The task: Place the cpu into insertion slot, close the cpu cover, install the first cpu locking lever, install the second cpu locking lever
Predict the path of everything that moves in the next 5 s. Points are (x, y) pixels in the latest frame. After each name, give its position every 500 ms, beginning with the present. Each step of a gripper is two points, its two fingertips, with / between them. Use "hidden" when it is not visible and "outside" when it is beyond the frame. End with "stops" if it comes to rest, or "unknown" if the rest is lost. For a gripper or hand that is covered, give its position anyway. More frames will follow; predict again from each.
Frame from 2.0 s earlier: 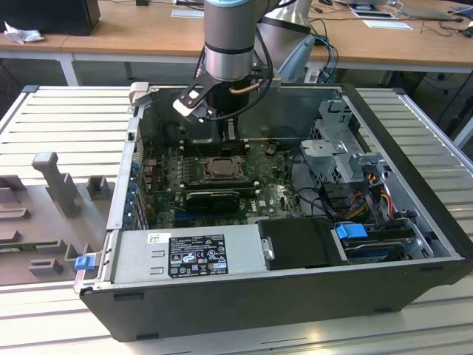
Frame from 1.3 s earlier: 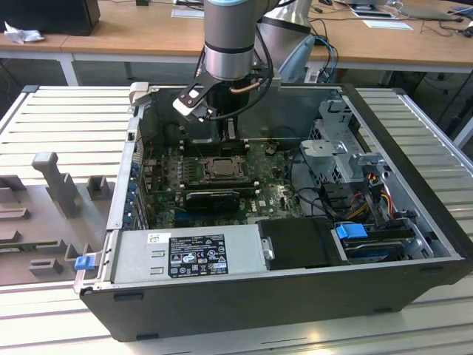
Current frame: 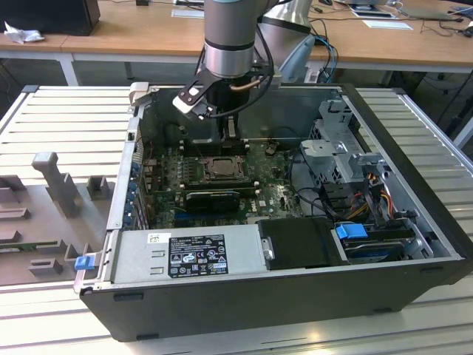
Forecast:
gripper: (226, 154)/(226, 154) (226, 152)/(226, 152) (226, 148)/(226, 148) (227, 142)/(226, 142) (227, 136)/(227, 136) stops

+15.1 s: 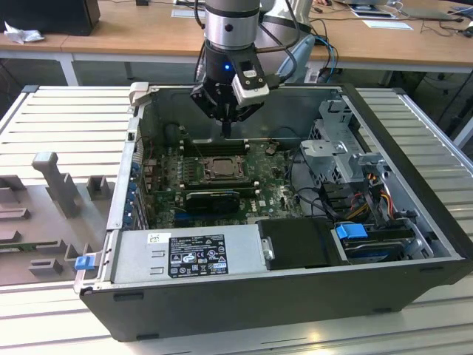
metal cpu locking lever: (198, 149) (198, 149) (198, 149) (198, 149) (198, 149) (198, 149) (198, 149) (200, 149) (203, 148) (216, 150) (219, 151)
gripper: (227, 137)/(226, 137) (226, 137)/(226, 137) (218, 138)/(217, 138) (206, 140)/(205, 140) (195, 145)/(195, 145) (185, 147)/(185, 147) (184, 145)/(184, 145) (184, 142)/(184, 142) (199, 141)/(199, 141) (210, 139)/(210, 139) (212, 143)/(212, 143)

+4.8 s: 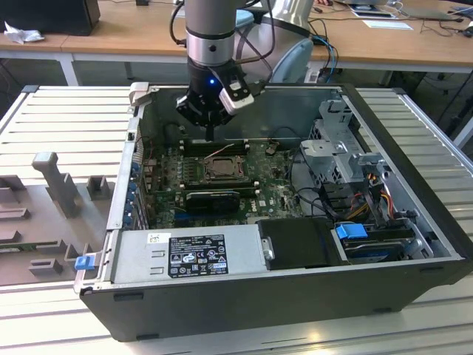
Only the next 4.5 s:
gripper: (210, 140)/(210, 140) (216, 145)/(216, 145) (220, 147)/(220, 147) (224, 148)/(224, 148) (225, 148)/(224, 148) (226, 149)/(225, 149) (228, 150)/(228, 151) (229, 152)/(229, 152) stops

